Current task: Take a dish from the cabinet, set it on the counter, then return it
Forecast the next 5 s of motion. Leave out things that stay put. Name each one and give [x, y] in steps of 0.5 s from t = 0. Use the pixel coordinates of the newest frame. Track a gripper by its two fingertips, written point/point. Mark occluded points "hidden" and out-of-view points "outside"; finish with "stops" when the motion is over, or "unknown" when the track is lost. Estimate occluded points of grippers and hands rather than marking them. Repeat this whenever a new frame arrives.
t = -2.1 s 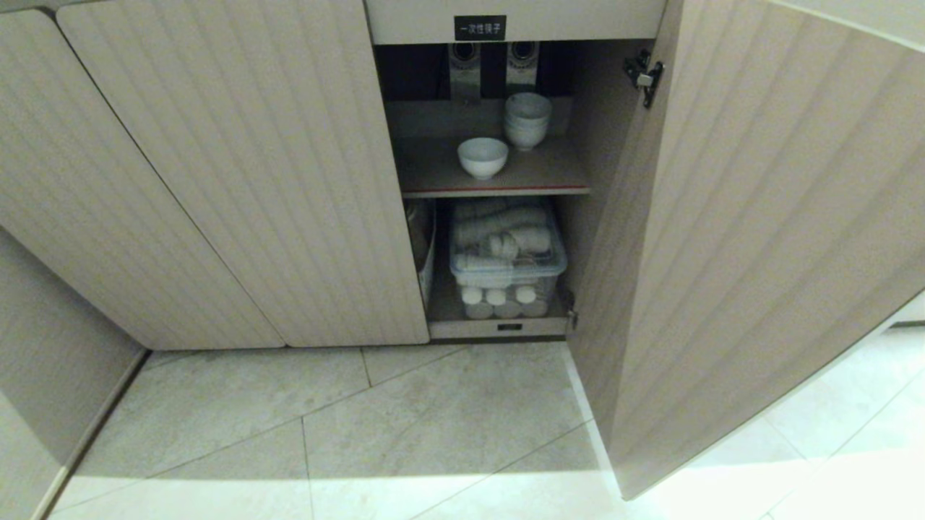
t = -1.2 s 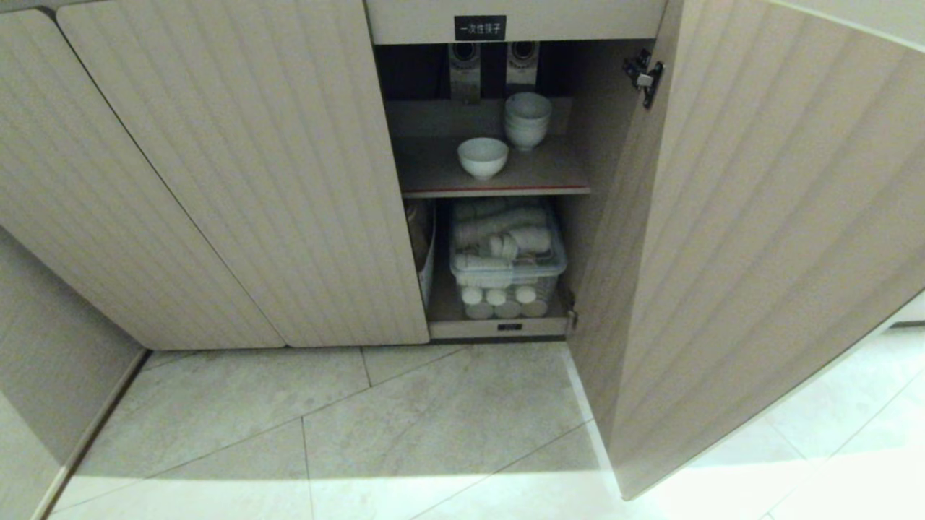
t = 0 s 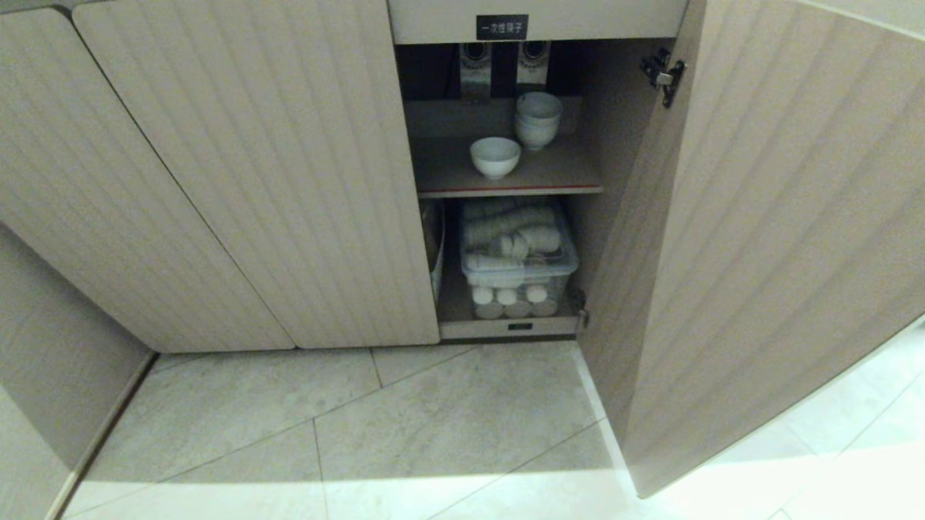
white bowl: [494, 157] [537, 157] [574, 157] [575, 157] [577, 157] [577, 157] [577, 157] [577, 158] [582, 169] [595, 196] [602, 210]

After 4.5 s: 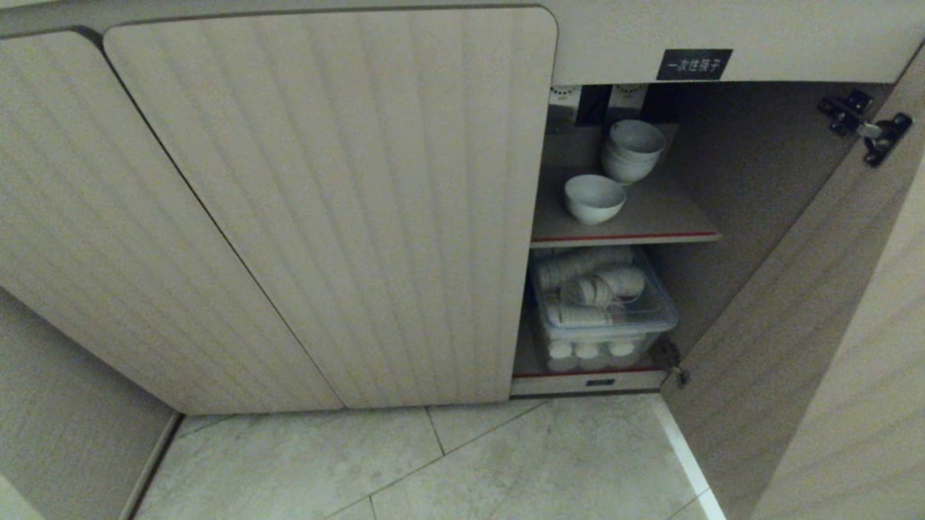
white bowl: [596, 198] [602, 210] [608, 223] [613, 231] stops
robot's right gripper: outside outside outside outside outside outside outside [844, 404]/[847, 403] [775, 363]/[777, 363] [743, 360]/[745, 360] [729, 359]/[731, 359]

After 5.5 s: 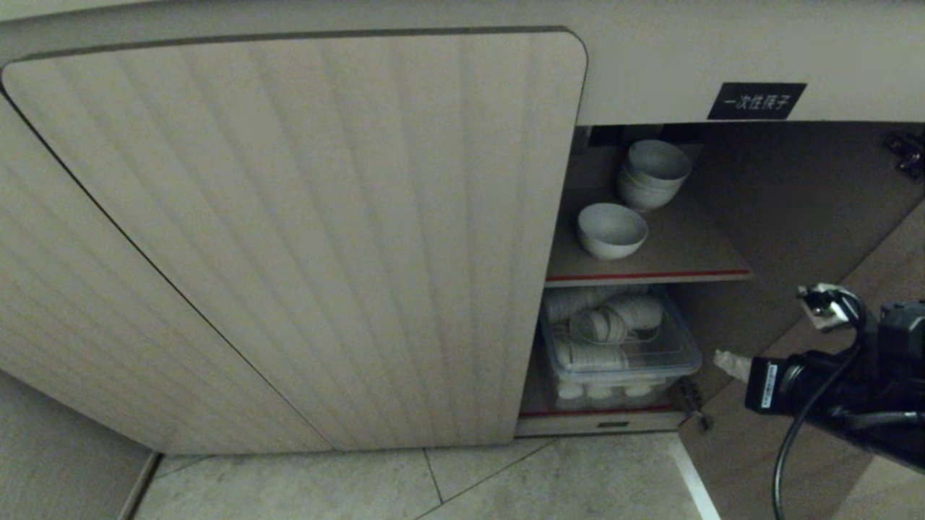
robot's right gripper: [718, 362]/[721, 362] [710, 362]/[712, 362] [699, 348]/[701, 348] [691, 332]/[693, 333] [683, 313]/[685, 313] [681, 298]/[683, 299] [676, 284]/[678, 284] [672, 271]/[674, 271] [667, 261]/[669, 261] [663, 249]/[665, 250] [659, 245]/[661, 246]

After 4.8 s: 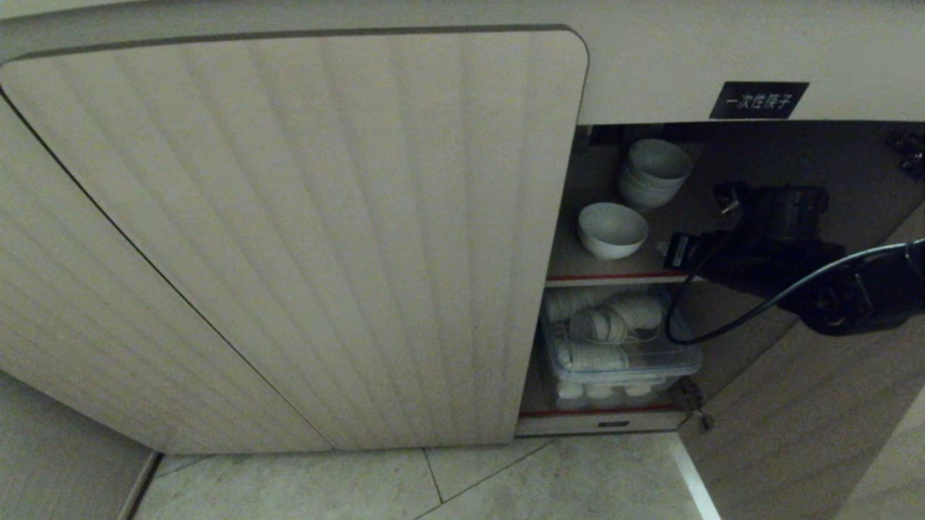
robot's right gripper: [660, 247]/[662, 247] [657, 243]/[659, 244] [652, 238]/[653, 239] [650, 233]/[652, 234] [648, 232]/[650, 233] [652, 235]/[654, 236] [660, 235]/[662, 236] [663, 235]/[665, 236] [666, 236]/[668, 237] [671, 239]/[673, 239] [659, 238]/[692, 245]

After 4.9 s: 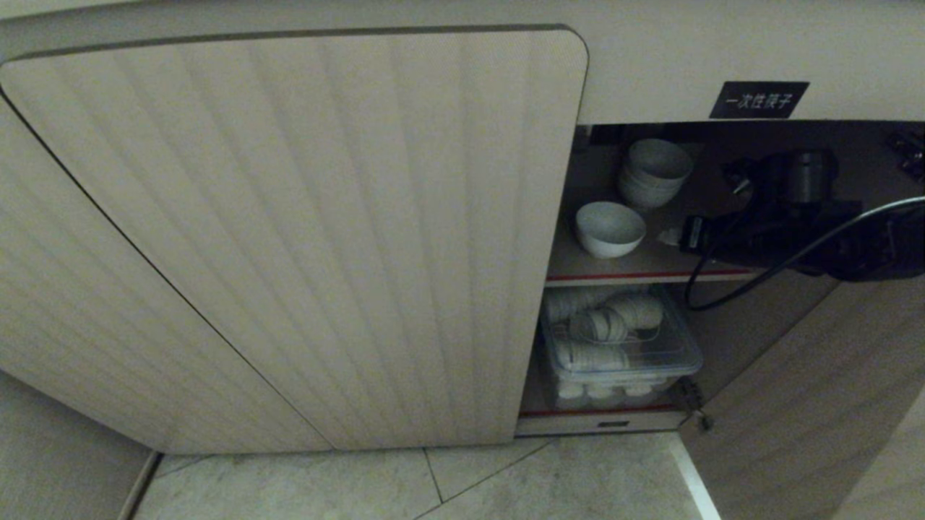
robot's right gripper: [662, 238]/[689, 244] [660, 236]/[704, 246] [658, 232]/[707, 243] [650, 230]/[701, 242] [640, 226]/[688, 240] [635, 222]/[682, 236] [629, 226]/[676, 240] [624, 224]/[670, 242] [621, 228]/[668, 247] stops

